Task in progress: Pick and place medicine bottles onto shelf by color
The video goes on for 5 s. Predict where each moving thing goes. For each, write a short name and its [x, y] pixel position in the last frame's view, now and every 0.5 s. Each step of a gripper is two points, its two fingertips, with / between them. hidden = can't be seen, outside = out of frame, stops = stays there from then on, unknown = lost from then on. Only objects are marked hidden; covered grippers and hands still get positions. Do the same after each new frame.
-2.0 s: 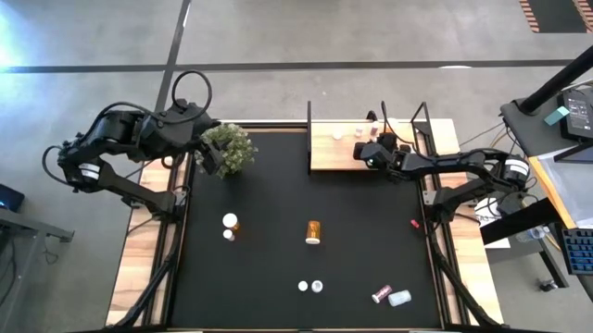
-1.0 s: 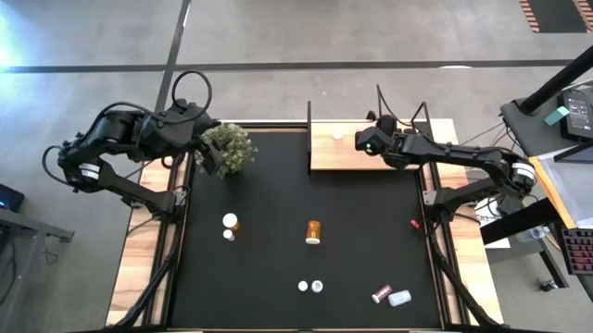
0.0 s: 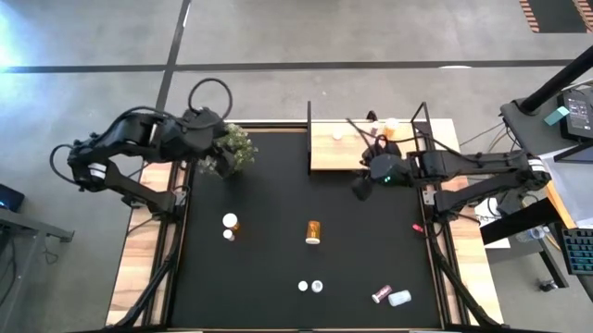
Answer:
left gripper: [209, 168]/[227, 156] [218, 201]/[235, 189] [214, 235]/[231, 221] [218, 241]/[234, 226] [222, 242]/[236, 229] [224, 241]/[236, 230] [227, 240]/[234, 232] [232, 238]/[239, 231] [247, 230]/[254, 223] [262, 222]/[270, 215] [277, 213]/[285, 207]
right gripper: [365, 167]/[374, 184] [361, 177]/[371, 194] stops

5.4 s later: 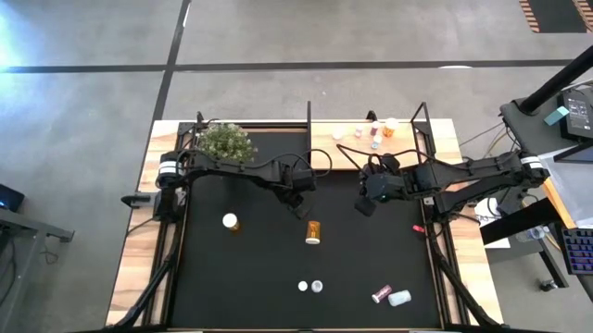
left gripper: [289, 206]/[297, 201] [288, 206]/[300, 200] [287, 205]/[302, 199] [284, 205]/[299, 198] [279, 204]/[295, 196] [266, 200]/[283, 192] [236, 194]/[254, 186] [230, 193]/[248, 185] [227, 196]/[245, 188] stops
right gripper: [359, 180]/[368, 198] [359, 180]/[367, 198] [359, 180]/[367, 198] [356, 180]/[363, 198] [352, 179]/[359, 197] [338, 181]/[343, 200] [311, 187]/[315, 205] [297, 190]/[301, 208] stops

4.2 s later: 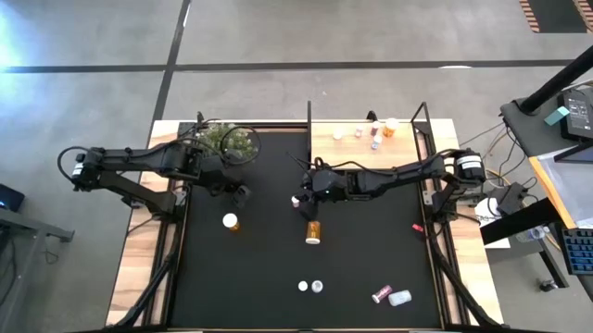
small white-capped pink bottle: [296, 201] [296, 201] [296, 201] [296, 201] [296, 199] [306, 193] [339, 169] [358, 152] hidden hidden hidden
left gripper: [226, 197]/[244, 189] [226, 197]/[243, 189] [225, 197]/[243, 189] [225, 197]/[243, 189] [225, 197]/[243, 189] [225, 197]/[243, 189] [223, 191]/[241, 183] [218, 181]/[236, 172] [215, 173]/[232, 163] [214, 168]/[231, 157] [216, 164]/[233, 153]
right gripper: [296, 191]/[299, 209] [295, 192]/[298, 210] [295, 193]/[297, 209] [295, 196]/[296, 207] [295, 195]/[297, 205] [306, 189]/[307, 198] [337, 165]/[341, 174] [356, 148]/[362, 156] [358, 145]/[364, 153] stops

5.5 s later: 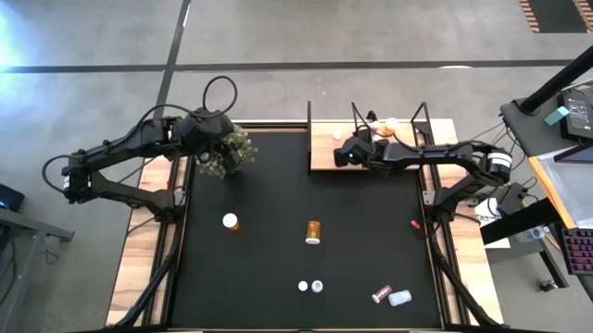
left gripper: [216, 164]/[233, 152] [216, 164]/[233, 152] [216, 164]/[233, 152] [216, 164]/[233, 152] [216, 164]/[233, 152] [216, 165]/[233, 153] [216, 167]/[233, 155] [223, 192]/[240, 181] [222, 216]/[239, 203] [223, 226]/[239, 212] [224, 229]/[237, 217]
right gripper: [356, 142]/[362, 149] [359, 140]/[365, 147] [358, 140]/[366, 149] [356, 138]/[368, 150] [358, 136]/[371, 150] [360, 141]/[372, 156] [358, 154]/[368, 170] [351, 173]/[357, 191] stops

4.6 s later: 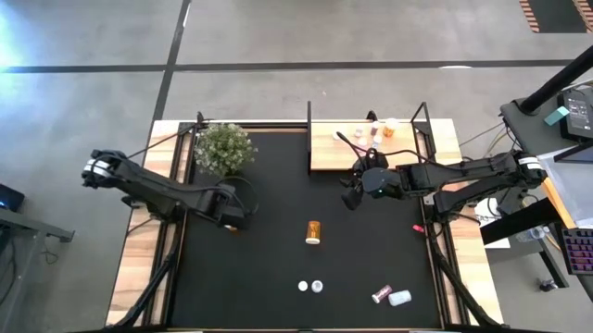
amber bottle with white cap: [232, 222] [229, 227] [228, 229] [228, 229] [240, 228] [263, 221] [284, 211] [293, 206] [299, 201] [300, 198] [303, 196]
left gripper: [223, 228]/[239, 214] [224, 229]/[237, 218] [224, 230]/[235, 221] [224, 230]/[235, 221] [235, 228]/[246, 220] [258, 221]/[270, 214] [279, 211]/[291, 204] [288, 206]/[300, 199] [294, 202]/[306, 194] [296, 200]/[307, 193] [298, 199]/[309, 191]

